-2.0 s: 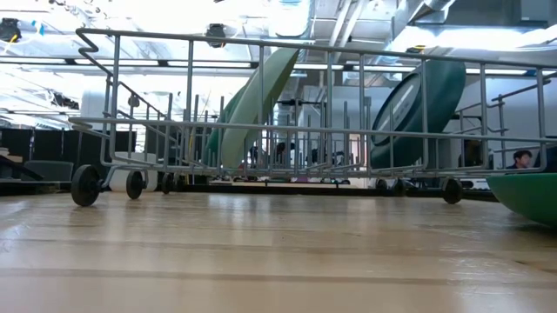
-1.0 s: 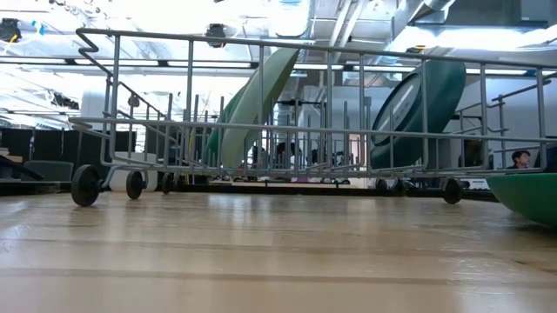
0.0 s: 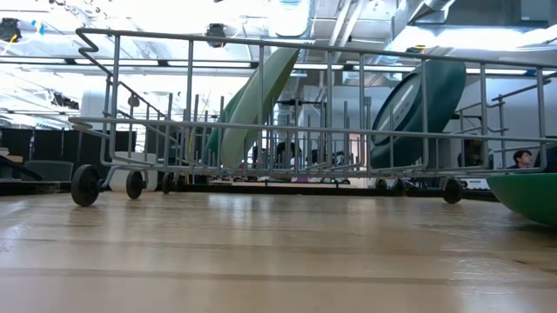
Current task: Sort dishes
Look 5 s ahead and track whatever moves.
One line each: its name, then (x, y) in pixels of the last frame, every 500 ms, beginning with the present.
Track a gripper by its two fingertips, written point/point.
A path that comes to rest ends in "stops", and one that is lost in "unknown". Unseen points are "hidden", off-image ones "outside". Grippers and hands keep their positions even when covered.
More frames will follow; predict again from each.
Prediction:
robot's right gripper: outside outside outside (280, 8)/(280, 8) (280, 8)/(280, 8) outside outside outside outside outside outside

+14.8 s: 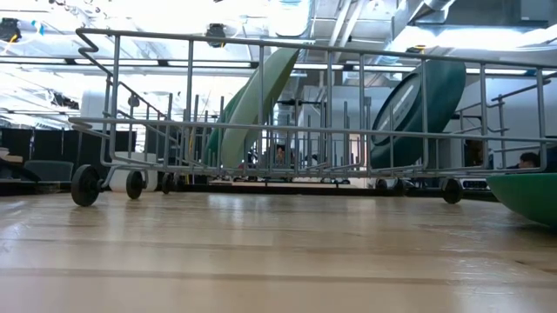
dark green plate: hidden hidden hidden hidden hidden hidden (313, 2) (317, 5) (323, 10) (329, 16) (252, 11)

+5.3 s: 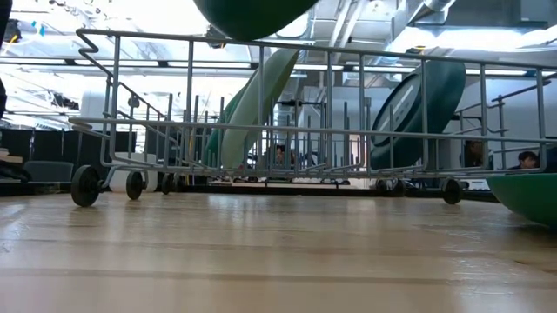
dark green plate: (252, 14) (232, 13) (221, 13) (220, 13) (233, 14) (276, 16) hidden hidden hidden hidden hidden

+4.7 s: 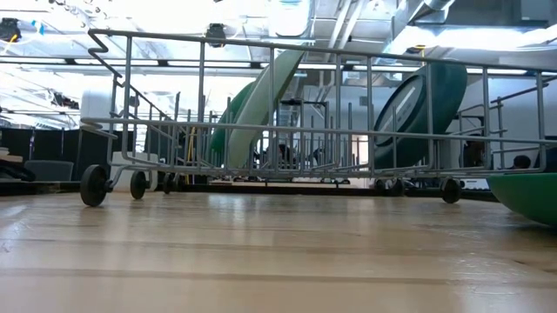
dark green plate: hidden hidden (317, 26) (311, 46) (304, 55) (299, 67) (298, 74) (299, 85) (296, 103) (295, 113) (293, 120)
robot's left gripper: outside outside (188, 50)/(191, 47) (145, 71)/(150, 73) (131, 89)/(133, 97) (127, 72)/(130, 81) (133, 63)/(137, 71) (143, 57)/(145, 66) (159, 51)/(160, 60) stops
robot's right gripper: outside outside outside (312, 15)/(312, 15) (304, 26)/(304, 26) (299, 37)/(299, 37) (297, 44)/(297, 44) (296, 50)/(296, 50) (290, 68)/(290, 68) (288, 80)/(288, 79) (288, 85)/(286, 79)

